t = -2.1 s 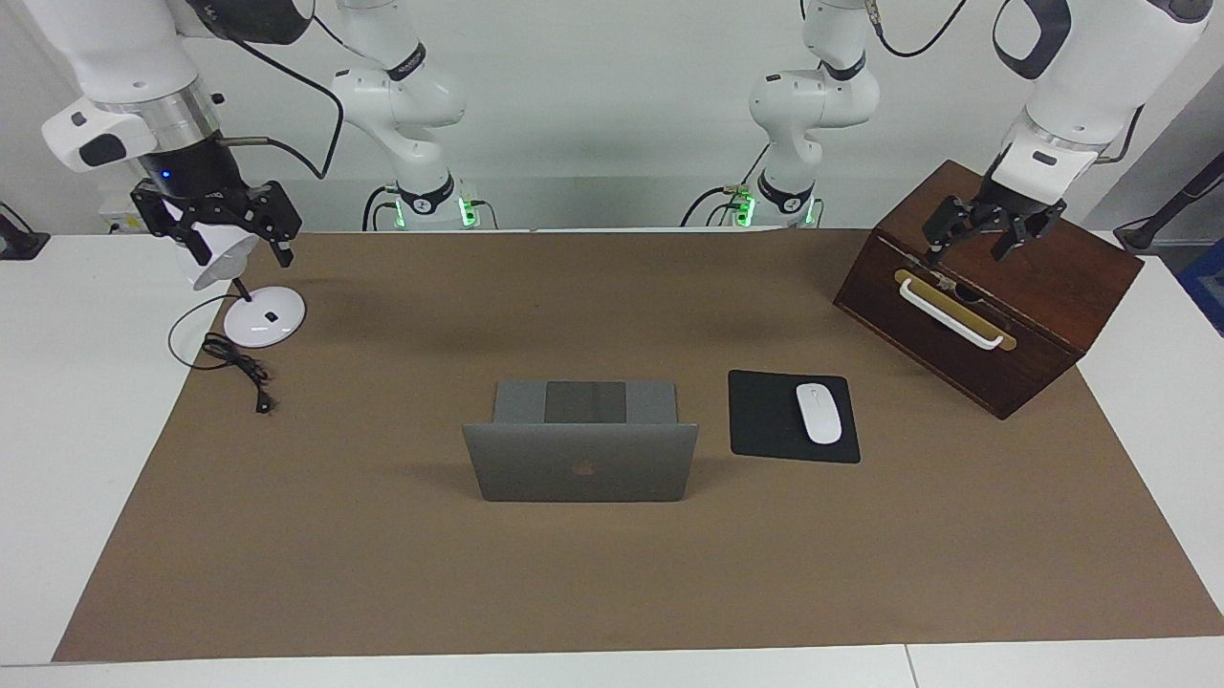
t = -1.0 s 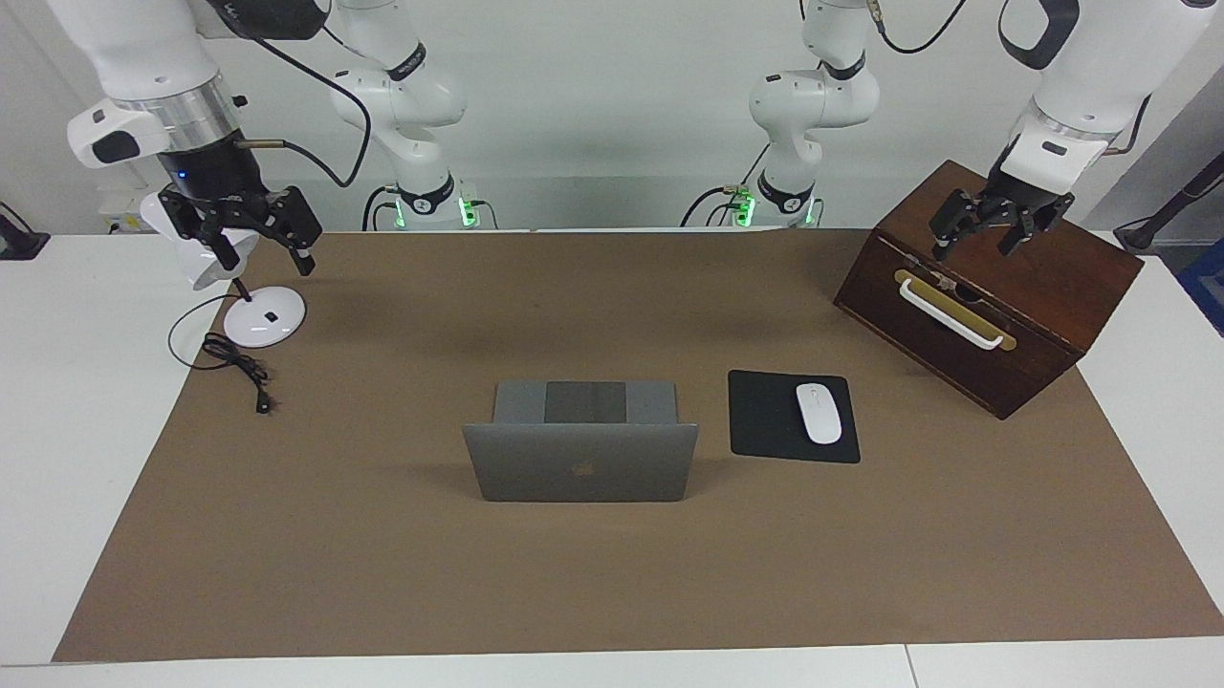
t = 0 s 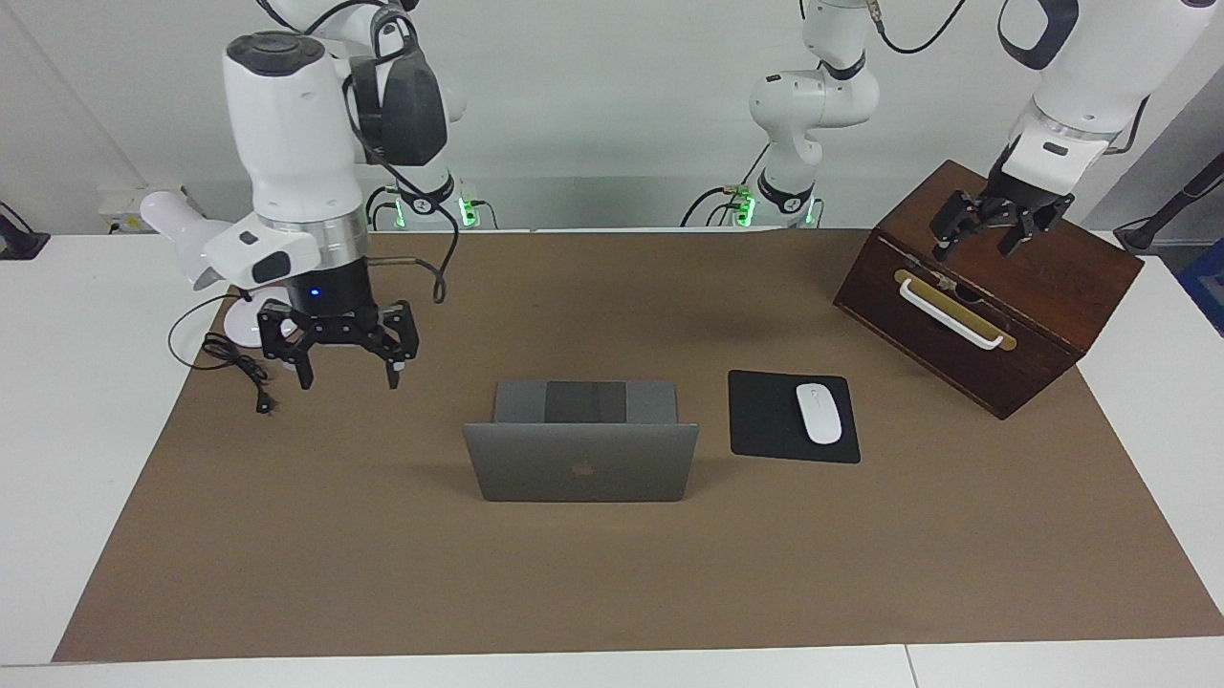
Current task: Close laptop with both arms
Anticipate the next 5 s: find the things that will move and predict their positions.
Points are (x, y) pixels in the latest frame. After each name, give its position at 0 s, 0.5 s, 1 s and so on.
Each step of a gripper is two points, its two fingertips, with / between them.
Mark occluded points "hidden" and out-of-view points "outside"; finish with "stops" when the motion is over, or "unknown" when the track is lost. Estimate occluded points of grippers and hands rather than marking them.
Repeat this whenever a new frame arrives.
robot's left gripper: (944, 255)/(1004, 249) (952, 262)/(973, 260) (893, 268)/(894, 268) (796, 295)/(797, 295) (742, 291)/(743, 291) (716, 302)/(716, 302) (680, 340)/(681, 340) (675, 361)/(676, 361) (663, 381)/(663, 381) (661, 393)/(661, 393) (660, 393)/(660, 394)
robot's right gripper: (311, 384)/(390, 385) (408, 368)/(483, 375) (457, 386)/(525, 403) (486, 412)/(545, 432) (482, 421)/(533, 433) (516, 429)/(516, 429) (530, 439)/(530, 439) (549, 457)/(550, 457) (548, 478)/(549, 478) (551, 499)/(551, 499) (551, 524)/(552, 524)

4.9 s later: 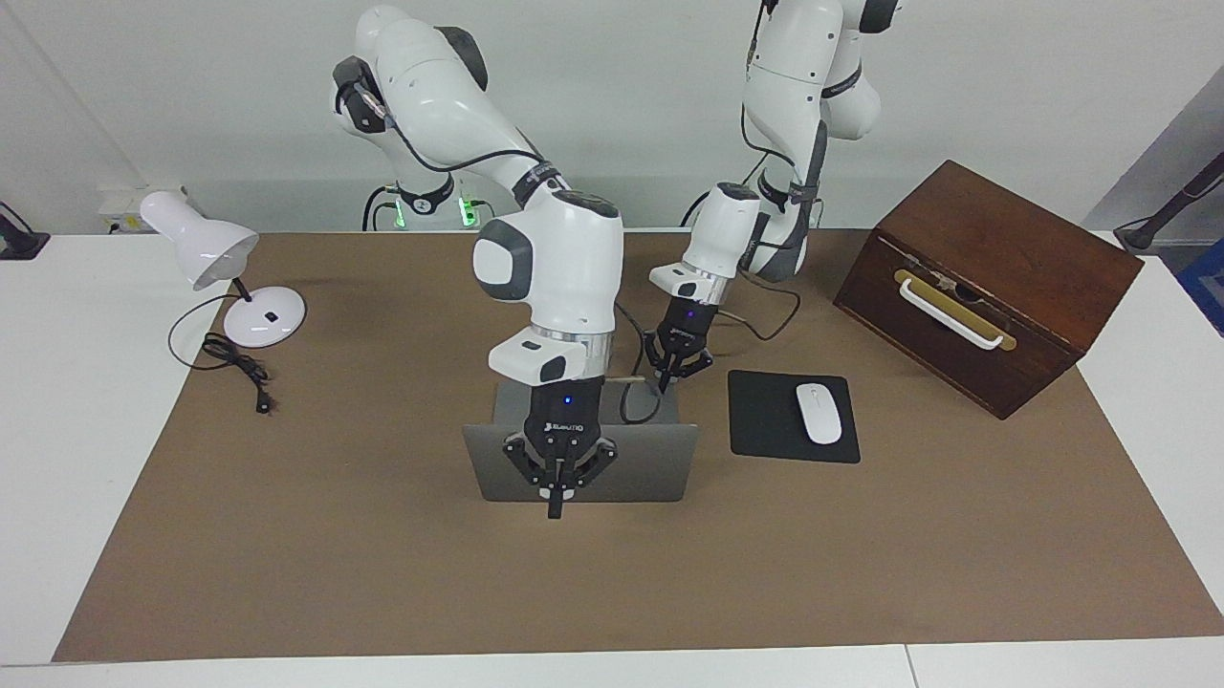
robot's right gripper: (552, 516)/(553, 516) (552, 533)/(553, 533) (552, 539)/(552, 539) (550, 534)/(550, 535) (558, 530)/(559, 530) (558, 519)/(558, 519) (565, 501)/(566, 501) (566, 474)/(566, 474) (569, 461)/(569, 461) (568, 446)/(569, 446) (568, 433)/(568, 433)

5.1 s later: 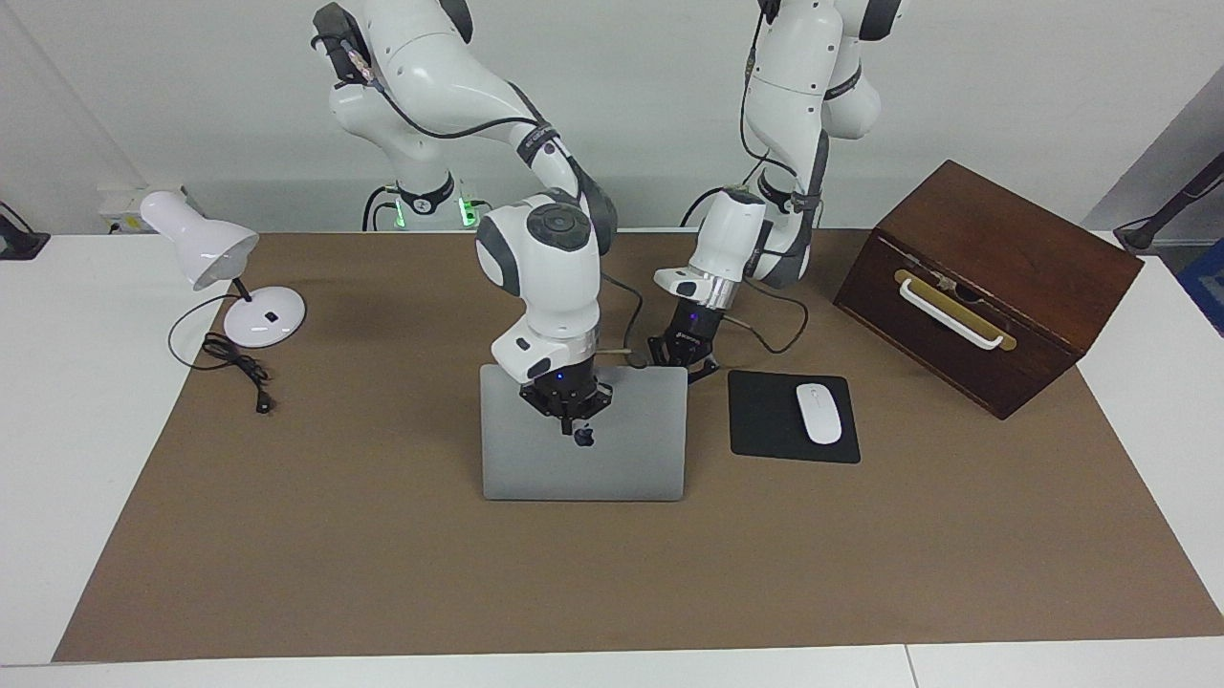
robot's right gripper: (567, 432)/(568, 432) (561, 422)/(561, 422) (557, 415)/(558, 415) (558, 408)/(559, 408) (561, 402)/(562, 402) (562, 403)/(562, 403) (563, 402)/(564, 402) (553, 387)/(553, 387) (459, 372)/(465, 372) (322, 364)/(388, 363) (216, 355)/(301, 351)

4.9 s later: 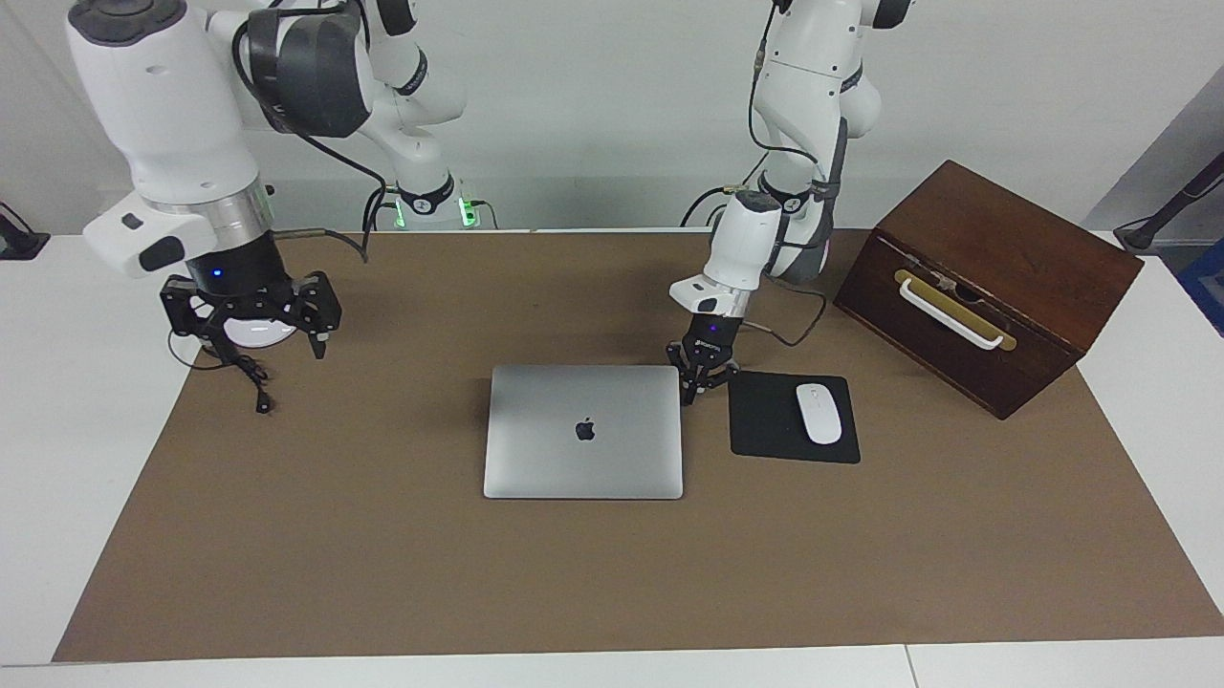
robot's left gripper: (689, 403)/(689, 403) (695, 377)/(696, 378) (731, 352)/(731, 352) (824, 330)/(825, 330) (920, 301)/(921, 301) (940, 274)/(971, 274) (944, 246)/(1010, 247) (941, 233)/(1007, 234) (933, 240)/(998, 239) stops
robot's right gripper: (233, 357)/(318, 353) (175, 329)/(257, 329) (206, 307)/(283, 307) (197, 303)/(276, 304) (199, 303)/(277, 304) (199, 302)/(278, 303) (200, 300)/(278, 301) (201, 299)/(279, 300) (202, 299)/(280, 300) (212, 298)/(288, 299) (216, 296)/(292, 297)

